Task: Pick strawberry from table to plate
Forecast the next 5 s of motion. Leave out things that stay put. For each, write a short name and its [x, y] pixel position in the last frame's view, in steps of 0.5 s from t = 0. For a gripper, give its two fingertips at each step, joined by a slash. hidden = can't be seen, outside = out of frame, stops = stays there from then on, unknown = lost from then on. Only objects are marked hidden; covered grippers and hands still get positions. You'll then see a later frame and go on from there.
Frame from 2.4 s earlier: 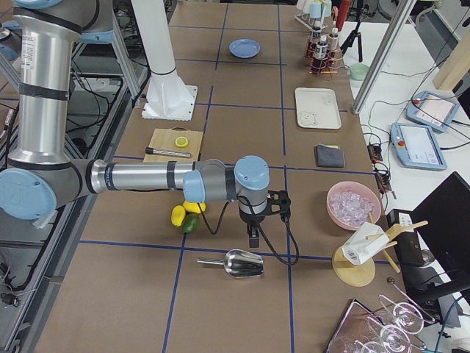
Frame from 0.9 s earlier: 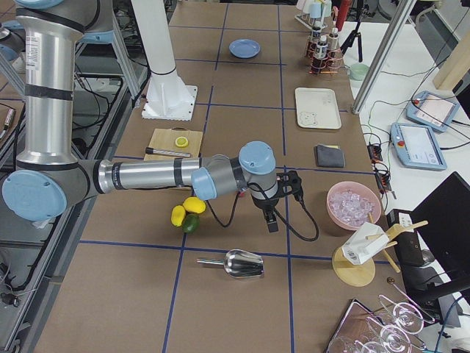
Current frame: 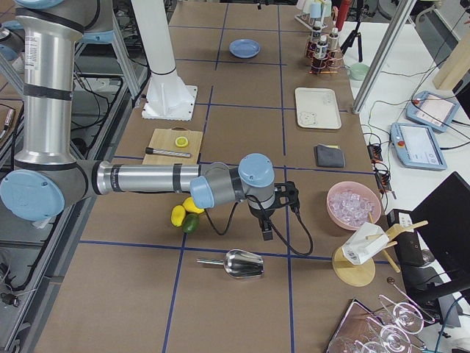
blue plate: [245, 49] [245, 49] [245, 49] [245, 49] [247, 50] [250, 65] [253, 88] [250, 95] [247, 101] stops
robot's left gripper: [266, 9]/[259, 13] [257, 30]/[252, 34] [250, 41]/[247, 43] [248, 45]/[246, 47] [248, 46]/[248, 46] [256, 52]/[256, 53] [254, 82]/[254, 82] [249, 94]/[249, 94] [249, 95]/[249, 95] [250, 94]/[249, 96] [264, 72]/[261, 78]
robot's right gripper: [263, 211]/[268, 235] [261, 212]/[265, 237] [260, 213]/[264, 238] [259, 213]/[263, 238] [259, 213]/[263, 238] [259, 214]/[262, 239] [257, 216]/[260, 241] [255, 217]/[258, 242] [255, 217]/[258, 242] [255, 217]/[258, 242] [262, 208]/[266, 233]

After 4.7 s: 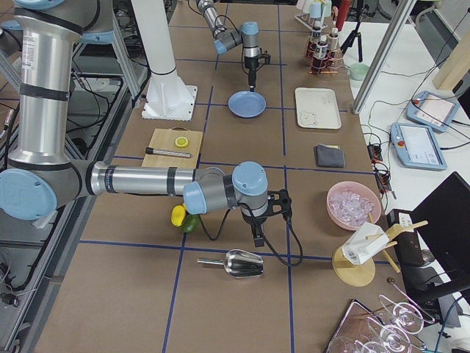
red strawberry: hidden hidden [240, 193] [240, 193] [240, 193] [240, 193] [240, 193] [240, 193] [240, 193] [243, 177] [249, 142]
robot's left gripper: [254, 89]/[252, 93] [276, 53]/[270, 60] [289, 4]/[284, 13] outside outside stops
robot's right gripper: [257, 216]/[260, 241] [267, 199]/[273, 223] [271, 179]/[282, 200] [269, 167]/[279, 187] [259, 161]/[266, 180] [248, 175]/[253, 192] [244, 184]/[249, 200] [241, 185]/[246, 200] [240, 186]/[244, 198] [240, 183]/[242, 189] [249, 138]/[250, 143]

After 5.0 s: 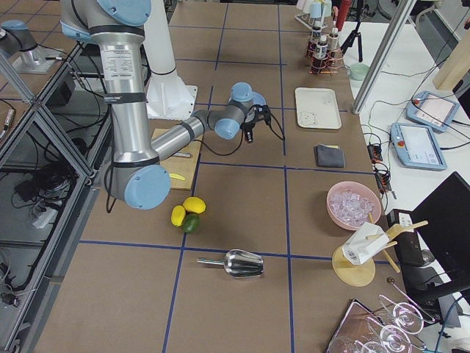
red strawberry: [249, 140] [249, 114] [248, 102] [247, 103] [246, 104] hidden hidden hidden hidden [246, 104] [246, 104]
robot's right gripper: [249, 136]/[250, 141] [251, 102]/[251, 107] [248, 103]/[248, 107] [247, 104]/[247, 108] [247, 100]/[247, 107] [258, 92]/[259, 103] [283, 127]/[291, 141] [279, 197]/[288, 217] [253, 236]/[256, 261] [240, 240]/[241, 267] [240, 238]/[241, 265]

